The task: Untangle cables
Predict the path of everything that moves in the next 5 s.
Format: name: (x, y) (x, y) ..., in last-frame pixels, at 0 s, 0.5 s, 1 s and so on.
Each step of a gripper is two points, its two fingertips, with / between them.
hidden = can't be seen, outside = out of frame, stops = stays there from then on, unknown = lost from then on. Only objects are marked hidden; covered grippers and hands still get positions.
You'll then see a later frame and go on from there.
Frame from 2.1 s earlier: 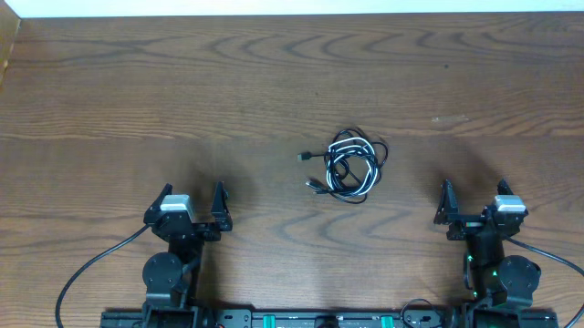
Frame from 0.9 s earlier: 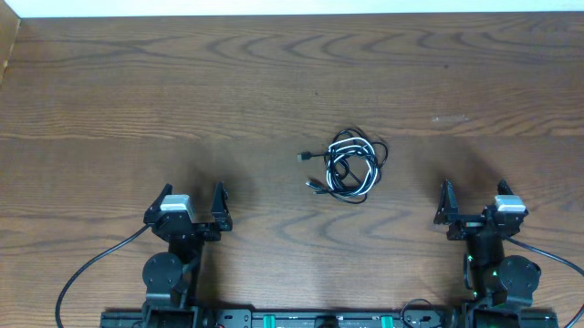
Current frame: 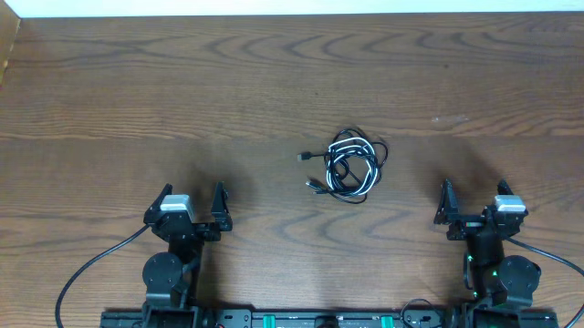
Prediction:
robot's left gripper: (173, 185)/(220, 184) (173, 185)/(220, 184) (173, 185)/(220, 184) (175, 184)/(222, 185) (177, 184)/(222, 182) (180, 147)/(227, 144) (215, 155)/(256, 159) (234, 142)/(270, 150) (271, 166)/(310, 170) (295, 167)/(334, 168) (317, 171)/(345, 171)

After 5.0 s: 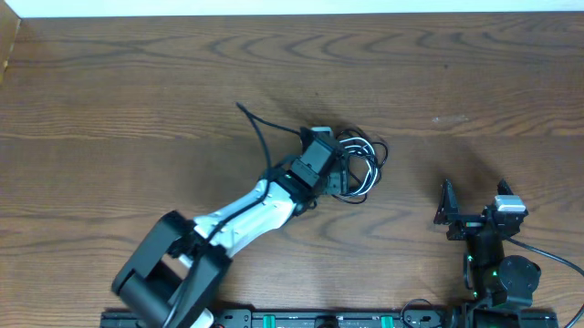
black cable: (350, 167) (354, 174) (357, 181) (360, 188) (368, 187) (364, 184) (350, 167) (349, 173) (350, 180) (358, 175) (378, 180)
white cable: (351, 167) (355, 174) (359, 181) (362, 189) (371, 187) (367, 185) (352, 168) (350, 174) (352, 181) (360, 176) (381, 180)
robot's left gripper: (317, 171)/(345, 171) (331, 176)/(332, 176) (317, 167)/(318, 167) (341, 185)/(342, 185) (349, 180)/(351, 181) (344, 183)/(346, 184) (333, 173)/(334, 173) (322, 167)/(323, 167) (329, 178)/(331, 178) (338, 177)/(340, 177) (357, 194)/(359, 194)
robot's right gripper: (446, 181)/(498, 182) (446, 181)/(498, 182) (446, 181)/(498, 182) (446, 181)/(498, 182) (446, 181)/(498, 182) (446, 181)/(498, 182) (419, 191)/(446, 187) (416, 196)/(430, 187) (407, 190)/(414, 183) (391, 198)/(394, 201) (393, 188)/(393, 188)

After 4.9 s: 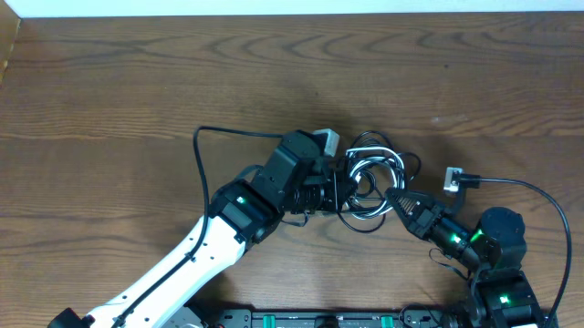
black cable: (372, 181) (403, 173) (397, 187) (361, 218) (351, 229) (349, 229) (348, 229) (354, 221) (352, 224) (335, 214) (312, 189)
white cable: (375, 182) (405, 172) (399, 185) (364, 215) (355, 223) (353, 218) (352, 213) (357, 218) (354, 226) (335, 213) (308, 186)
robot's left gripper: (356, 187)/(357, 187) (345, 217)/(347, 217) (297, 182)/(301, 183) (318, 176)/(349, 188) (337, 186)/(341, 189) (294, 142)/(296, 143) (270, 126)/(302, 128) (270, 163)/(316, 169) (299, 183)/(336, 204) (331, 192)/(348, 206) (336, 183)/(338, 184)
robot's right gripper: (388, 191)/(389, 192) (410, 185)/(410, 185) (419, 184)/(420, 184) (388, 210)/(388, 210) (375, 224)/(375, 224) (372, 229)/(372, 229) (376, 224)/(376, 224) (381, 219)/(381, 219) (378, 220)/(378, 220) (370, 224)/(370, 224) (371, 220)/(371, 220)

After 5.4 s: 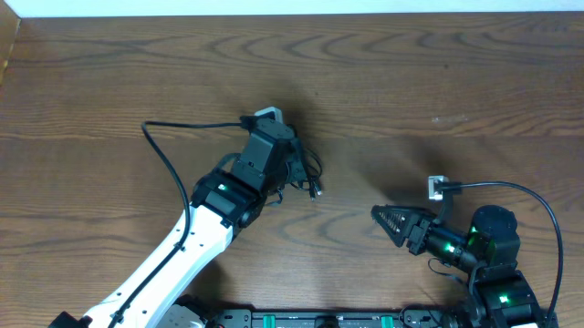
black cable: (294, 169) (329, 160) (357, 176) (380, 182) (392, 179) (376, 185) (374, 208) (371, 222) (375, 231) (389, 235) (381, 190)
white cable: (286, 164) (322, 153) (356, 169) (383, 174) (389, 167) (383, 179) (386, 202) (386, 219) (385, 239) (387, 244) (385, 191)
robot's left gripper: (297, 152)/(299, 151) (319, 145)/(320, 145) (348, 162)/(349, 163) (369, 169)/(370, 170) (364, 170)/(365, 171) (325, 137)/(325, 137) (305, 130)/(320, 140) (282, 160)/(307, 156) stops
robot's right gripper: (373, 209)/(385, 209) (378, 201)/(400, 208) (389, 199)/(403, 208) (396, 198)/(407, 205) (438, 203)/(446, 210) (457, 213)/(465, 221) (444, 205)/(469, 229) (381, 221)/(412, 217) (384, 238)/(404, 268) (396, 254)/(399, 264) (402, 168)/(402, 168)

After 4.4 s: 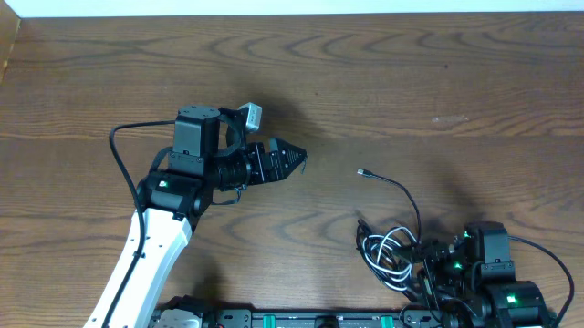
black cable: (391, 246) (381, 190) (381, 190) (370, 192) (360, 195) (347, 186) (339, 177) (338, 180) stops
white cable: (388, 257) (385, 191) (385, 190) (376, 198) (366, 205) (355, 199) (348, 190) (347, 194) stops
robot's left gripper: (279, 159)/(305, 154) (278, 159)/(305, 154) (277, 158)/(304, 153) (275, 157)/(302, 152) (274, 157)/(302, 152) (274, 159)/(302, 153) (274, 162)/(301, 157) (286, 162)/(287, 162) (277, 172)/(277, 171) (274, 175)/(277, 171) (270, 196)/(279, 167)
robot's right gripper: (394, 251)/(402, 279) (404, 166)/(404, 166) (394, 197)/(403, 209) (409, 188)/(420, 202) (377, 205)/(386, 217) (367, 192)/(367, 192) (357, 183)/(357, 183) stops

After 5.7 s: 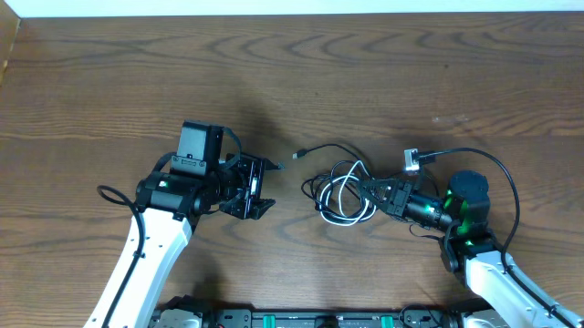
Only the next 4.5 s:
black cable: (339, 185) (341, 188) (350, 188) (356, 181) (358, 179) (315, 163) (324, 168) (349, 179) (355, 178) (348, 166)
white cable: (347, 197) (347, 197) (352, 193) (356, 185) (358, 182) (302, 160) (312, 165) (342, 177) (353, 177) (350, 165)
robot's left gripper: (274, 198)/(279, 168) (276, 177)/(300, 158) (296, 185)/(328, 191) (304, 205)/(338, 185) (341, 197)/(342, 196) (280, 164)/(282, 163) (304, 167)/(306, 166) (325, 171)/(327, 171) (353, 176)/(354, 176) (328, 159)/(329, 158)
robot's right gripper: (358, 186)/(358, 186) (359, 185)/(359, 185) (368, 177)/(368, 177) (372, 169)/(372, 169) (372, 168)/(372, 168) (388, 162)/(388, 162) (365, 172)/(366, 173) (356, 193)/(361, 196) (368, 186)/(375, 191) (396, 180)/(404, 188)

